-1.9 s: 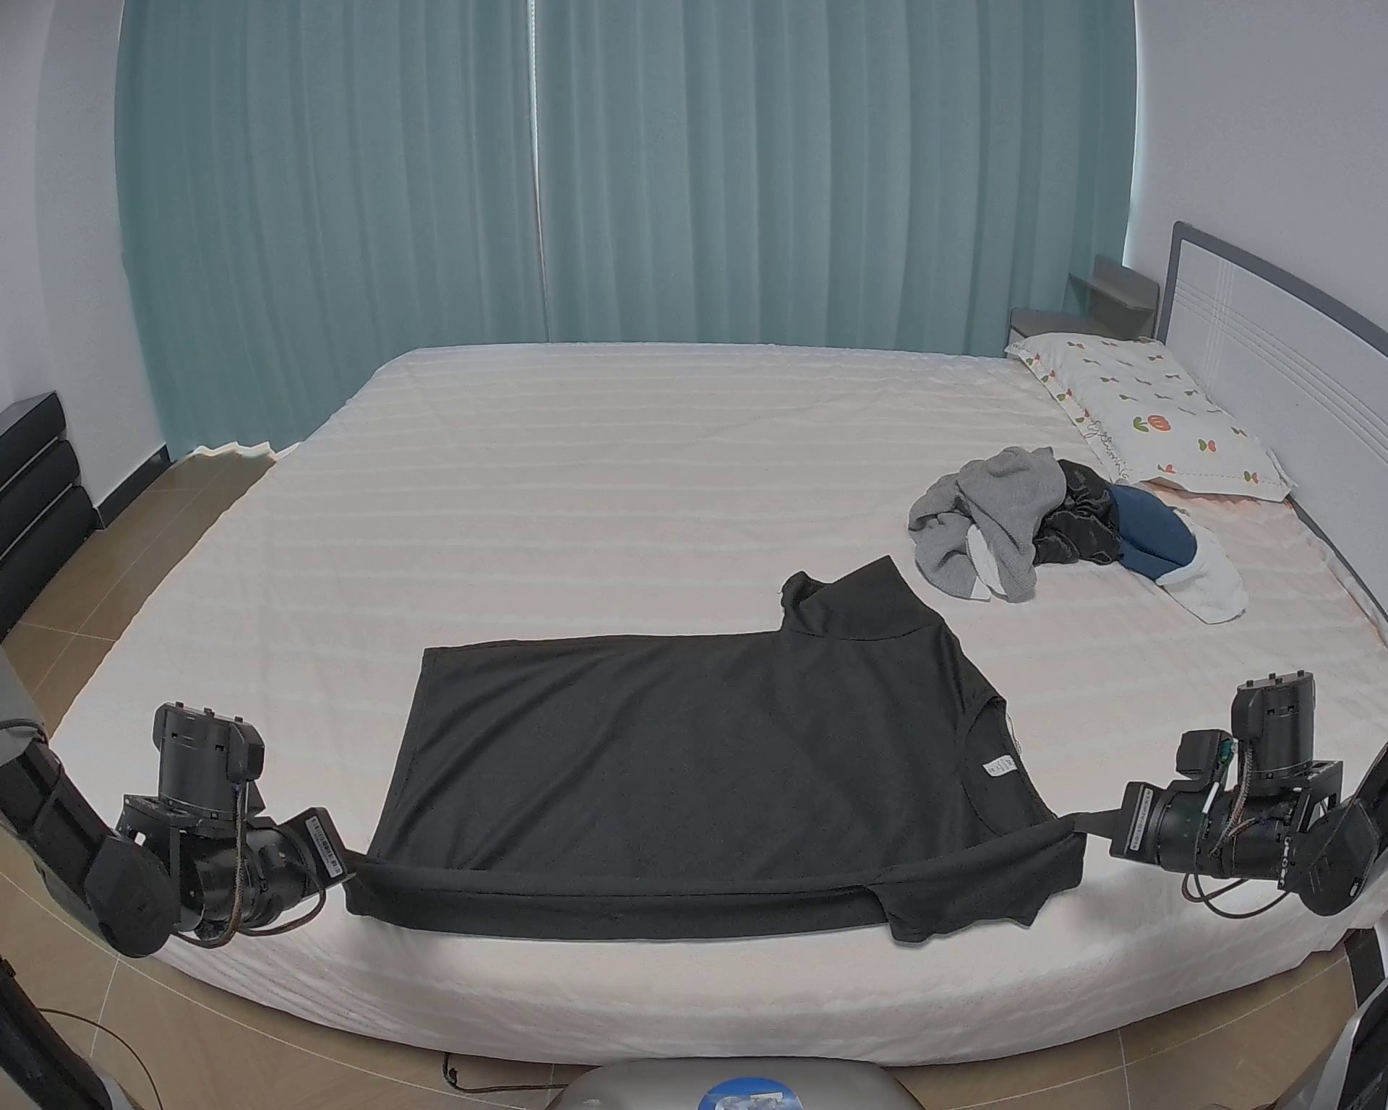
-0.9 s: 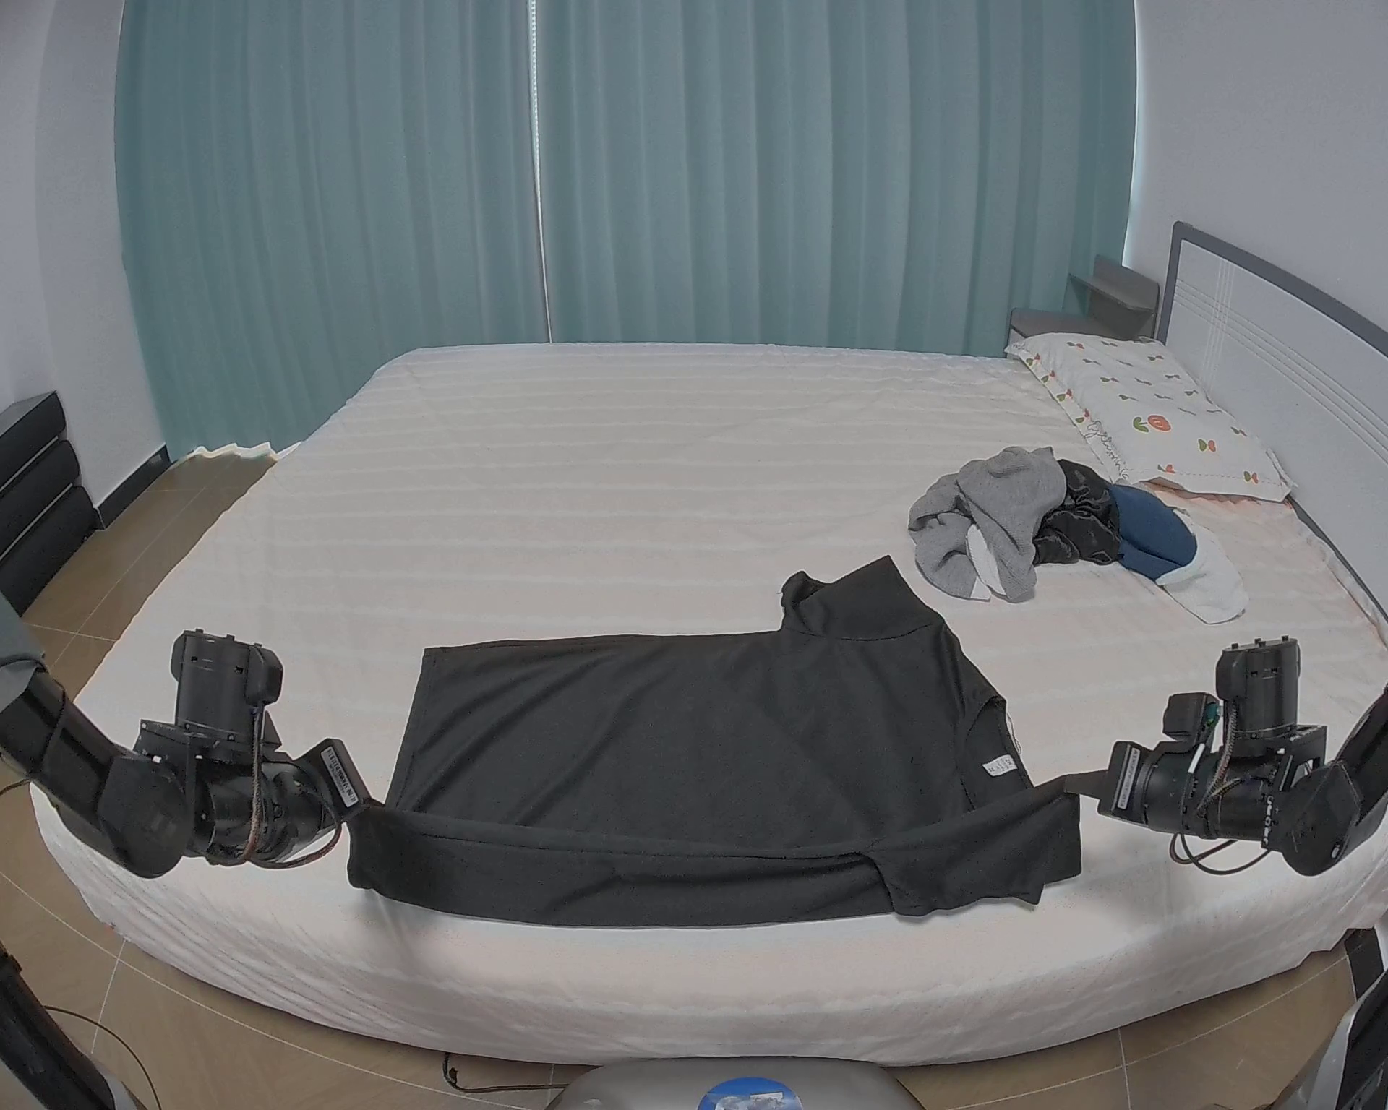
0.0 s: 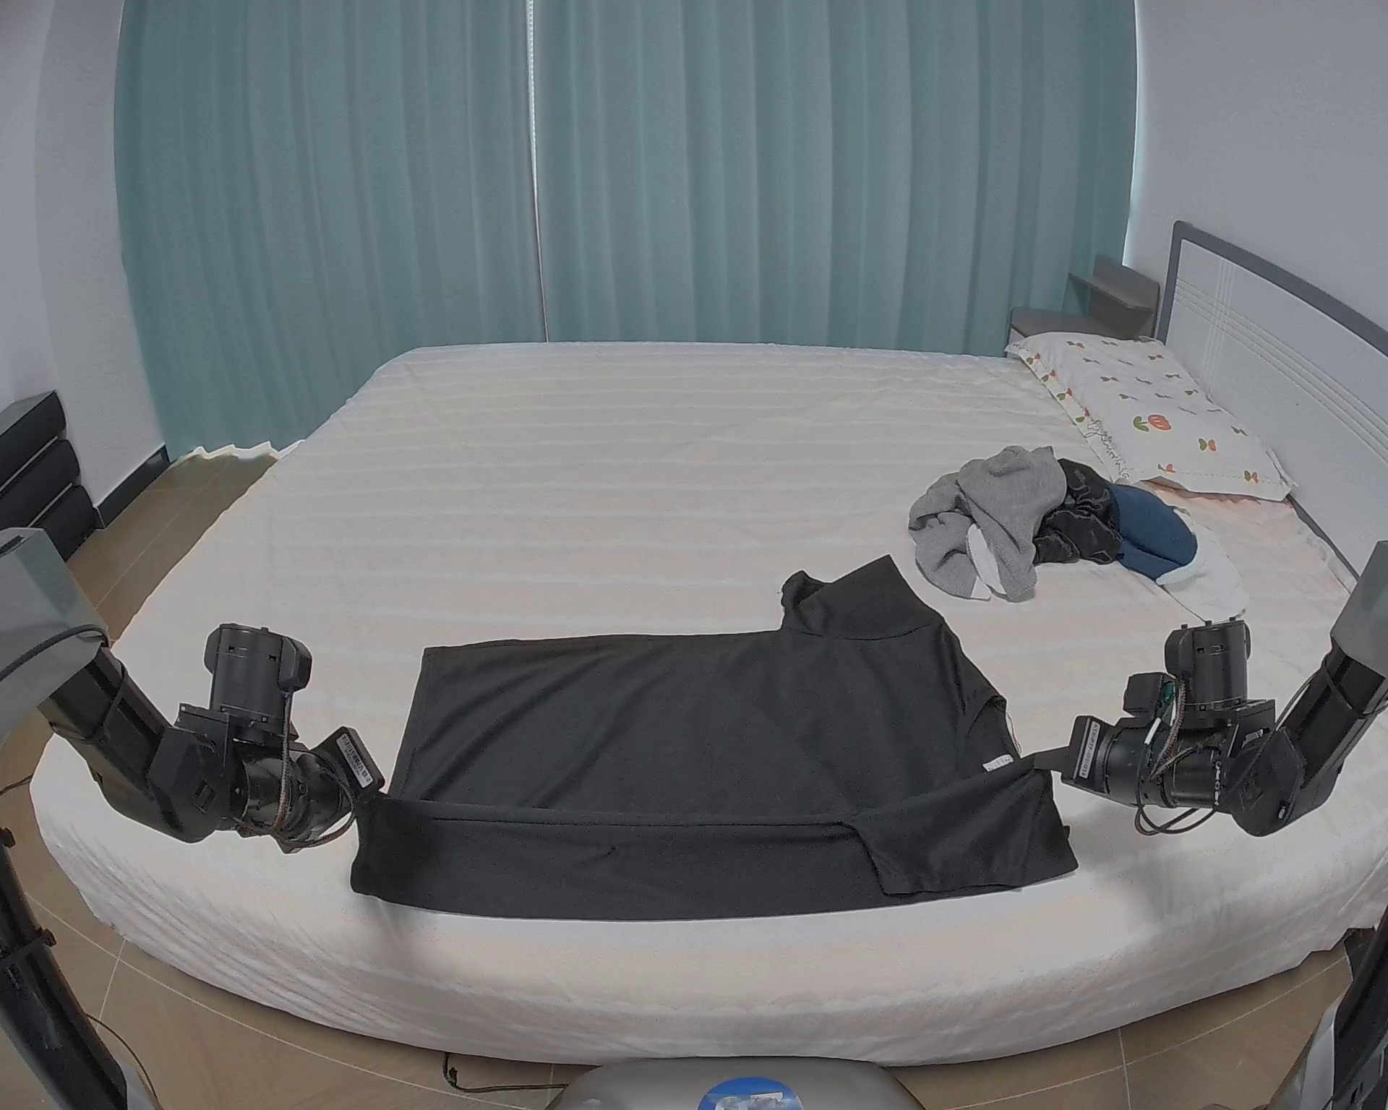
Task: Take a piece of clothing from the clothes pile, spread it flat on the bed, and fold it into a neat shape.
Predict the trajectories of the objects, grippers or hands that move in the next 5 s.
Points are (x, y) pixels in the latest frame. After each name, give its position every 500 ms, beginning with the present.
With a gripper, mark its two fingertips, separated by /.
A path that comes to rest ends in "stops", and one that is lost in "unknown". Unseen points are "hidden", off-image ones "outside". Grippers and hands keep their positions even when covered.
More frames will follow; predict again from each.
robot's left gripper: (364, 795)/(368, 792) (383, 788)/(388, 785) (373, 811)/(424, 769) (350, 803)/(407, 732) (350, 818)/(403, 743) (354, 820)/(405, 743) (356, 821)/(407, 745) (365, 838)/(426, 772) (400, 818)/(404, 814) (380, 820)/(383, 816) (379, 822)/(383, 818)
robot's right gripper: (1041, 748)/(1045, 749) (1024, 741)/(1027, 742) (987, 737)/(1033, 763) (986, 746)/(1038, 797) (983, 789)/(1031, 845) (988, 789)/(1035, 846) (994, 764)/(1041, 818) (996, 765)/(1045, 817) (995, 764)/(1045, 815) (983, 746)/(1037, 791) (971, 758)/(1027, 798)

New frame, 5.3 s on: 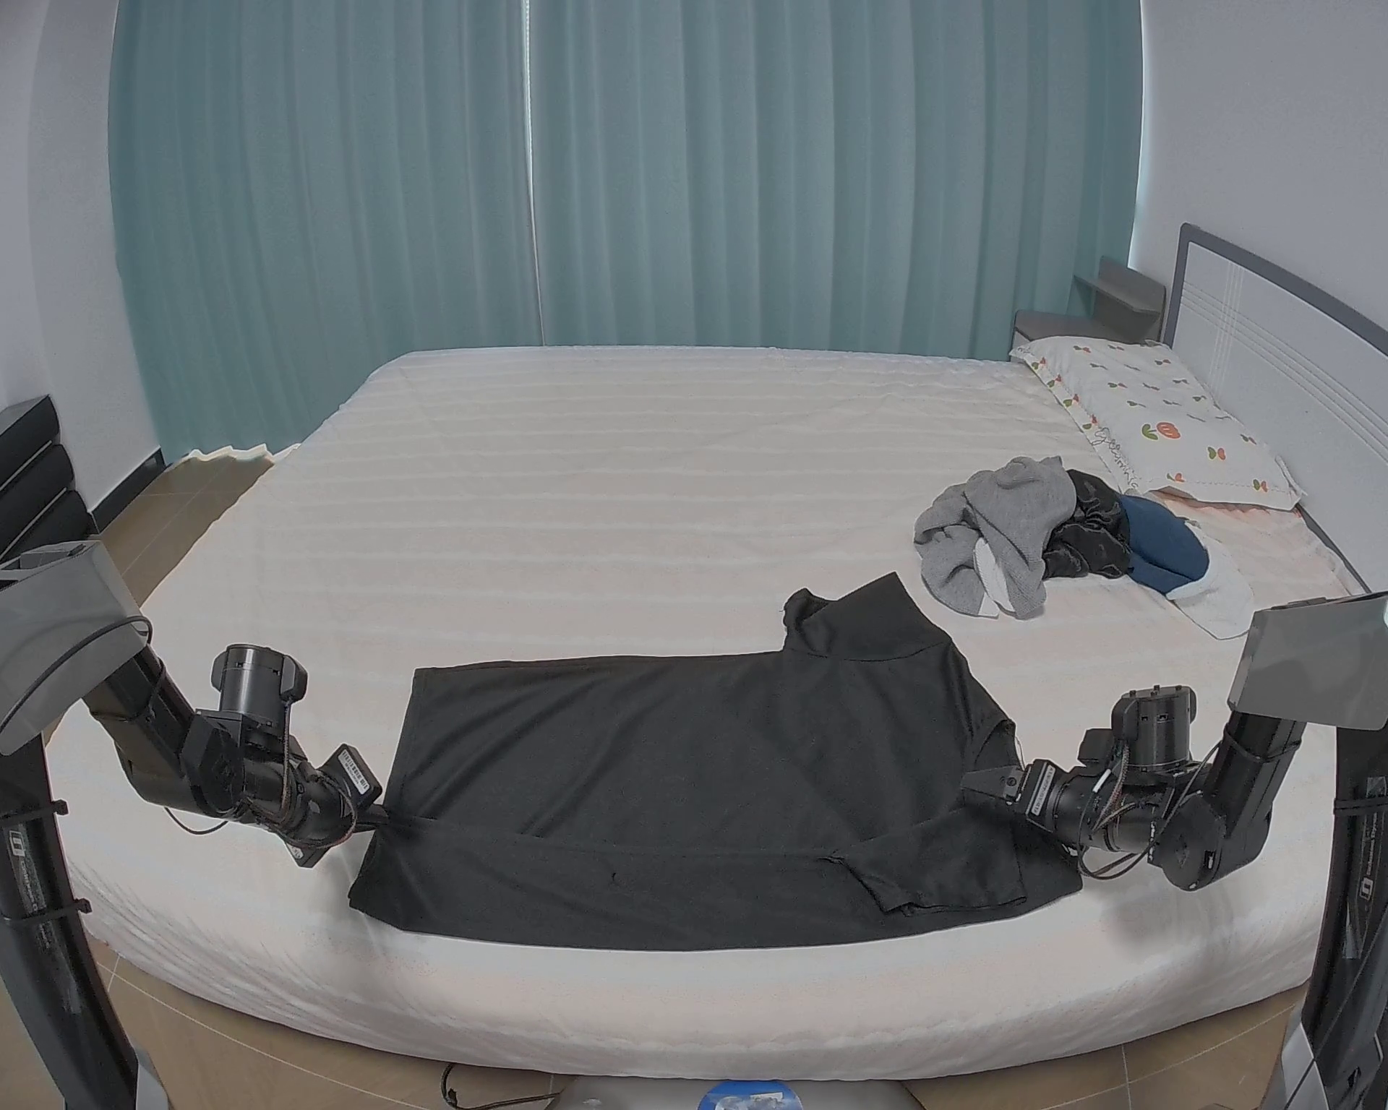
black T-shirt: (718, 789) (718, 789) (720, 785) (720, 785) (720, 780) (718, 748) (716, 743) (715, 740) stops
robot's left gripper: (380, 821)/(383, 818) (381, 821)/(384, 817) (382, 821)/(386, 818) (349, 843)/(410, 781) (325, 842)/(386, 775) (355, 908)/(420, 841) (383, 881)/(450, 820) (403, 846)/(406, 842) (395, 835)/(398, 831) (390, 831)/(393, 827) (374, 811)/(377, 807)
robot's right gripper: (970, 771)/(1021, 801) (1011, 788)/(1014, 789) (1021, 776)/(1024, 778) (999, 758)/(1039, 790) (1025, 746)/(1071, 799) (1013, 779)/(1055, 841) (1004, 793)/(1046, 857) (977, 820)/(1029, 881) (957, 785)/(1008, 846) (988, 816)/(991, 820) (1005, 802)/(1008, 806)

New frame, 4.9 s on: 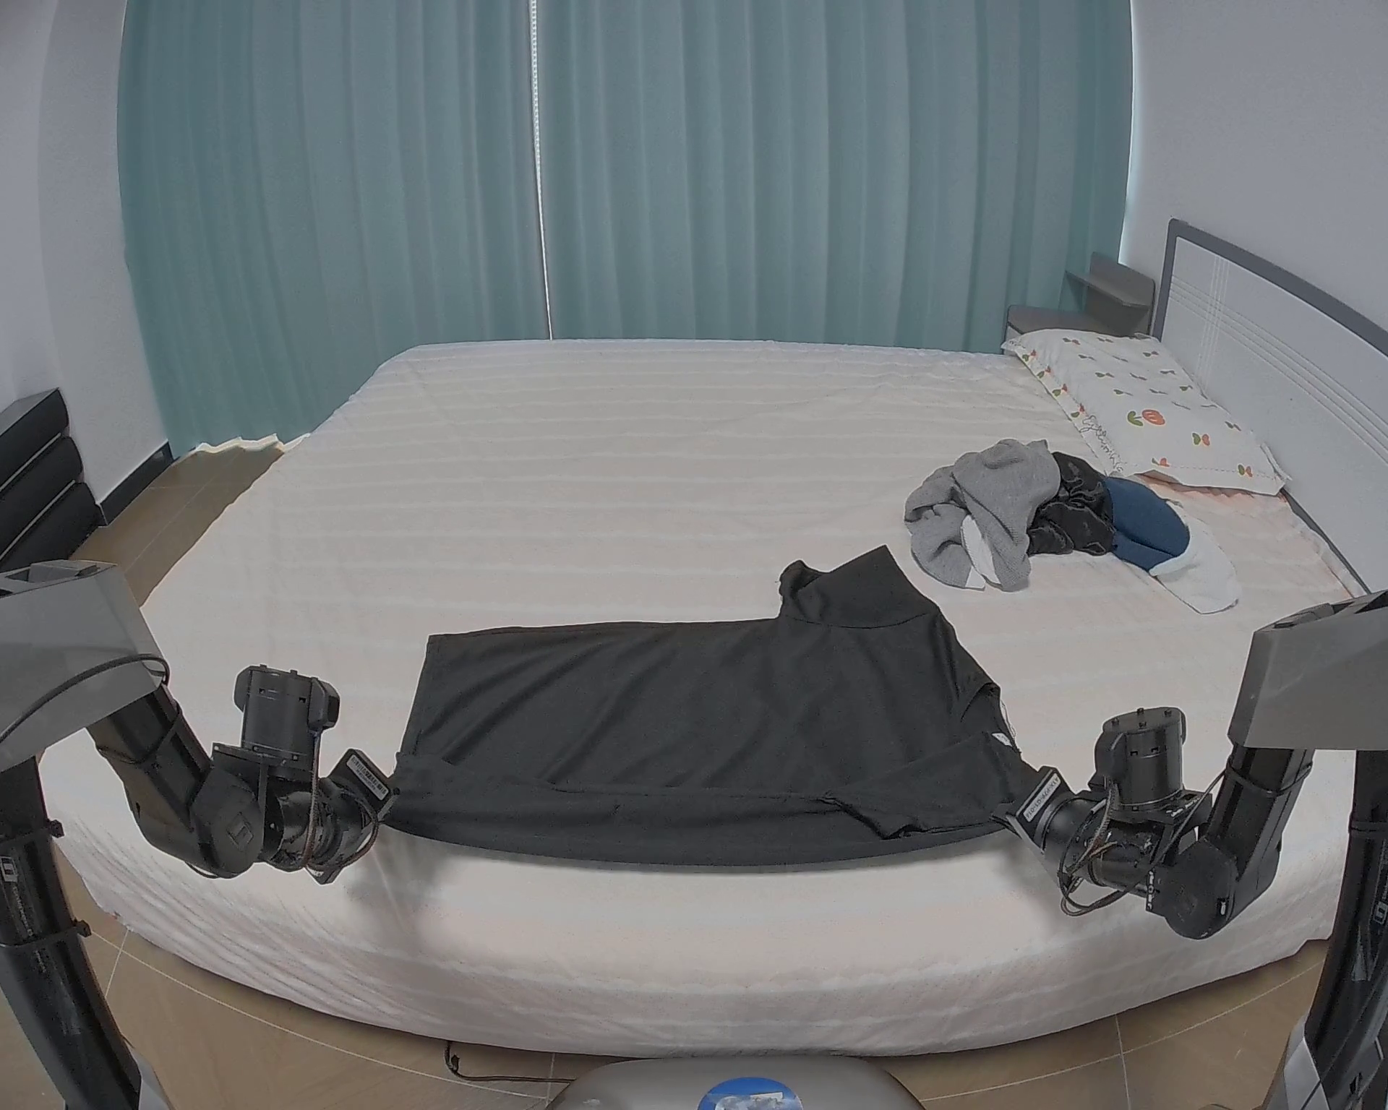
black T-shirt: (714, 731) (714, 744) (716, 771) (716, 787) (716, 787) (724, 787) (746, 790) (750, 800) (742, 812) (737, 836) (735, 853)
robot's left gripper: (378, 815)/(381, 811) (361, 839)/(365, 835) (359, 884)/(363, 881) (331, 910)/(399, 862) (298, 867)/(369, 810) (296, 845)/(361, 780) (299, 844)/(363, 779) (312, 841)/(372, 770) (318, 842)/(376, 770) (323, 842)/(382, 770) (334, 817)/(394, 745)
robot's right gripper: (1002, 802)/(1005, 806) (1016, 828)/(1019, 831) (1020, 869)/(1024, 871) (989, 872)/(1042, 902) (1045, 827)/(1116, 860) (1073, 782)/(1137, 823) (1068, 779)/(1131, 822) (1064, 775)/(1126, 821) (1060, 773)/(1122, 820) stops

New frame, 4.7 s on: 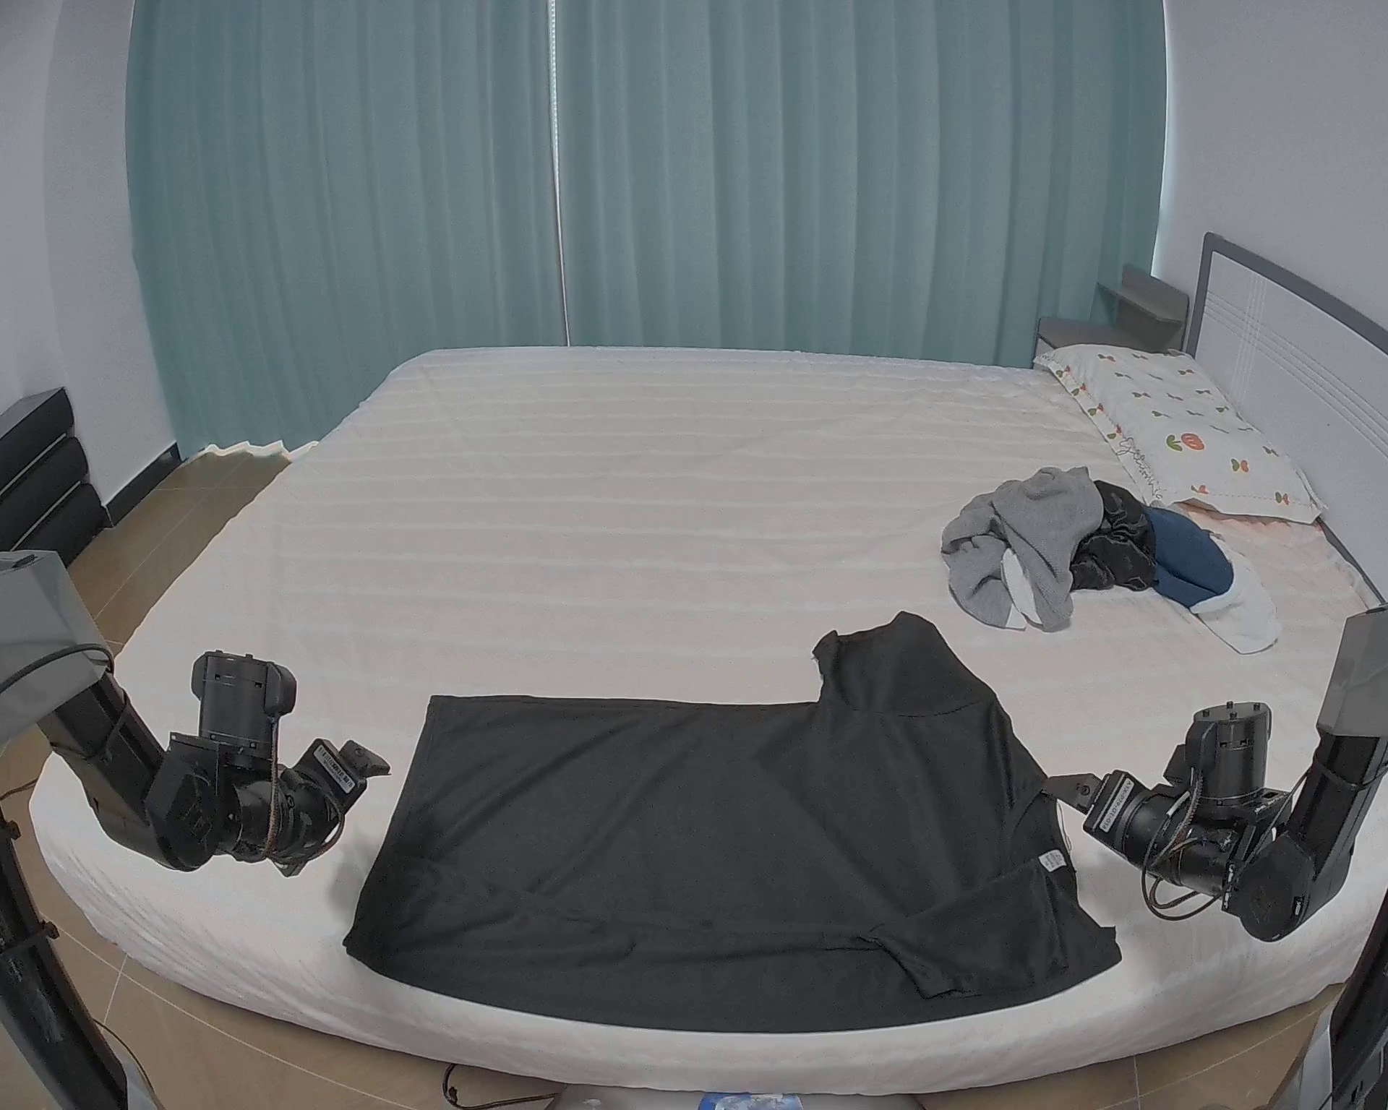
robot's left gripper: (324, 842)/(384, 770) (354, 781)/(413, 707) (395, 729)/(453, 672) (418, 716)/(474, 667) (441, 710)/(459, 694) (429, 698)/(432, 695) (420, 687)/(422, 684) (417, 689)/(420, 685) (410, 683)/(413, 680) (401, 672)/(404, 669) (394, 669)/(397, 666)
robot's right gripper: (1053, 775)/(1115, 822) (1046, 776)/(1106, 825) (1038, 775)/(1095, 826) (1030, 775)/(1086, 826) (1024, 768)/(1079, 818) (990, 689)/(1048, 736) (944, 653)/(1009, 680) (936, 655)/(991, 677) (972, 667)/(975, 668) (995, 628)/(998, 630) (1007, 627)/(1009, 629)

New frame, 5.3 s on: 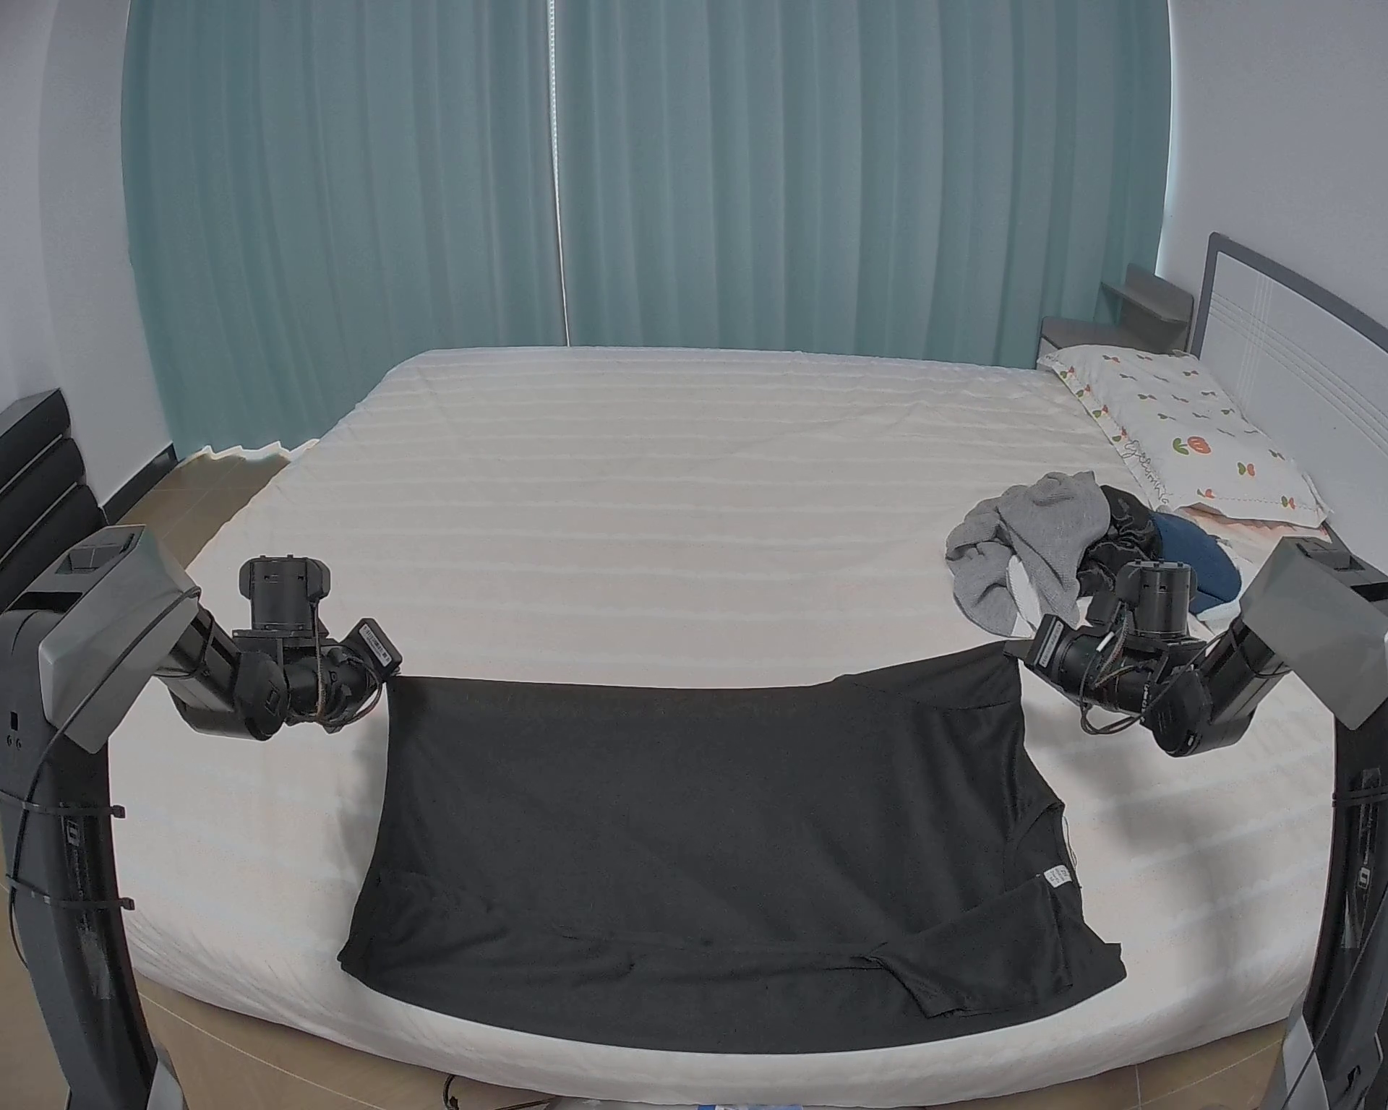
black T-shirt: (729, 852) (729, 869) (729, 902) (729, 913) stops
robot's left gripper: (390, 674)/(393, 671) (379, 703)/(383, 700) (369, 778)/(373, 776) (372, 839)/(377, 838) (377, 874)/(382, 873) (339, 886)/(423, 867) (326, 855)/(404, 822) (384, 878)/(454, 820) (407, 857)/(411, 854) (390, 859)/(395, 856) (350, 845)/(430, 830)
robot's right gripper: (1018, 641)/(1021, 643) (1055, 690)/(1058, 692) (1073, 783)/(1075, 784) (1065, 844)/(1068, 844) (1064, 864)/(1067, 864) (1036, 858)/(1091, 856) (1051, 769)/(1100, 800) (1041, 714)/(1071, 777) (1027, 746)/(1057, 809) (1023, 755)/(1054, 818) (1019, 764)/(1050, 825)

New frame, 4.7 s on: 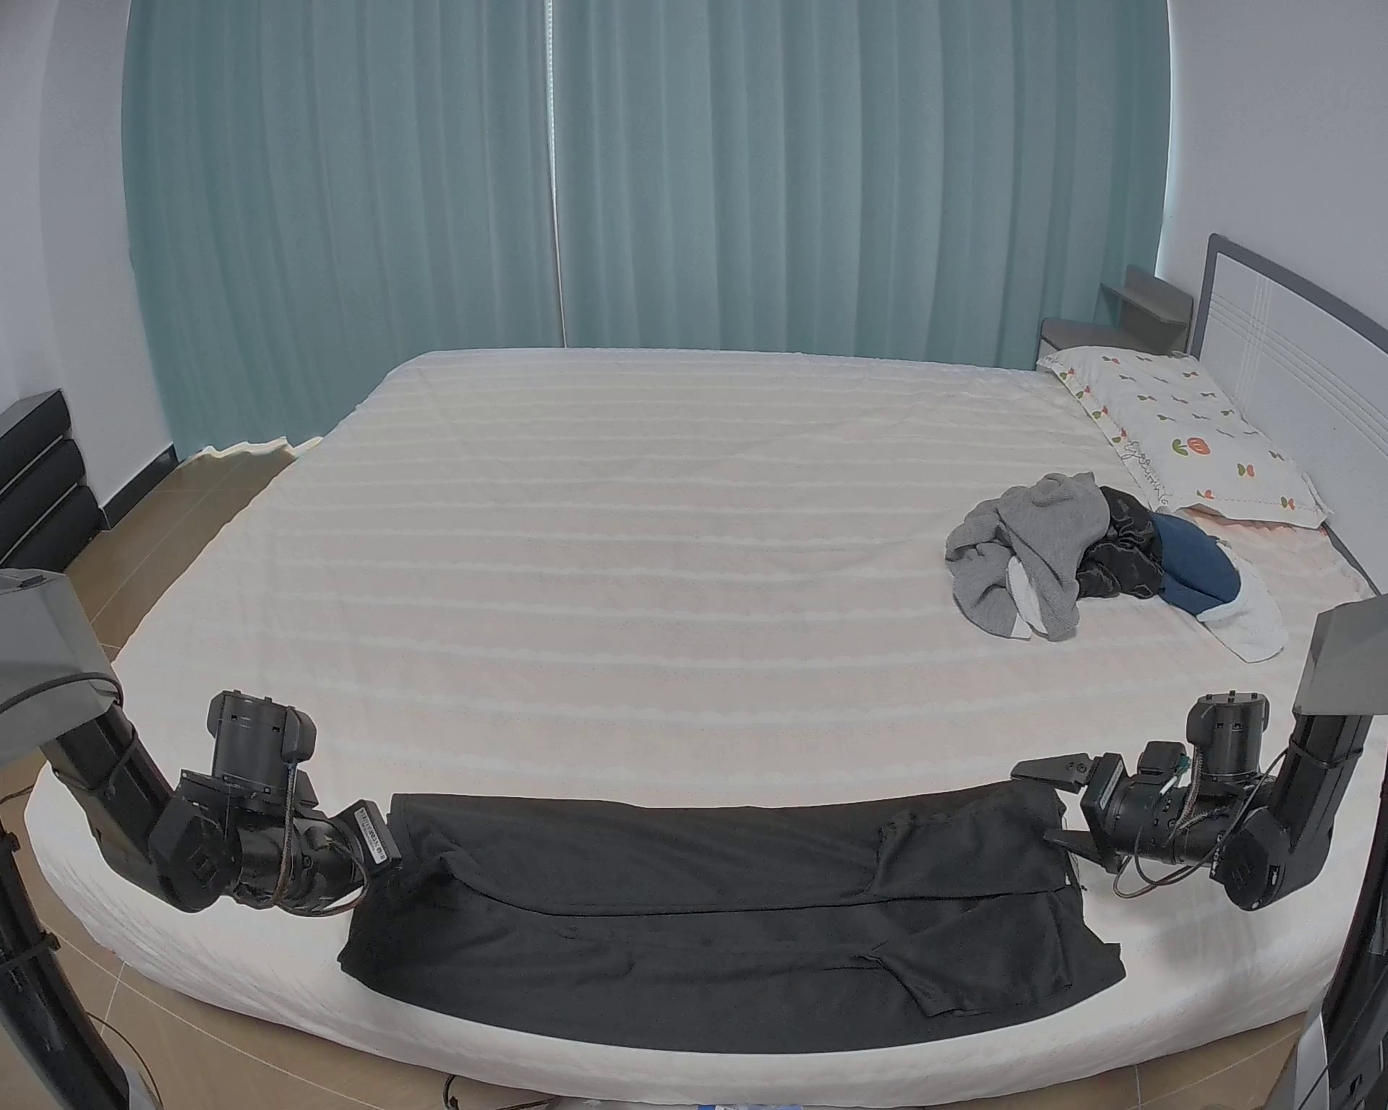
robot's left gripper: (392, 864)/(400, 860) (340, 844)/(429, 858) (327, 849)/(420, 884) (295, 848)/(391, 889) (281, 810)/(377, 833) (354, 810)/(426, 774) (393, 809)/(418, 795) (389, 786)/(393, 784) stops
robot's right gripper: (1019, 763)/(1050, 824) (1017, 767)/(1049, 827) (1015, 771)/(1047, 830) (1015, 770)/(1047, 830) (1016, 770)/(1048, 829) (1015, 770)/(1047, 829) (1013, 768)/(1045, 827) (1014, 737)/(1049, 796) (1005, 731)/(1043, 789) (1019, 735)/(1058, 793) (1016, 739)/(1054, 795)

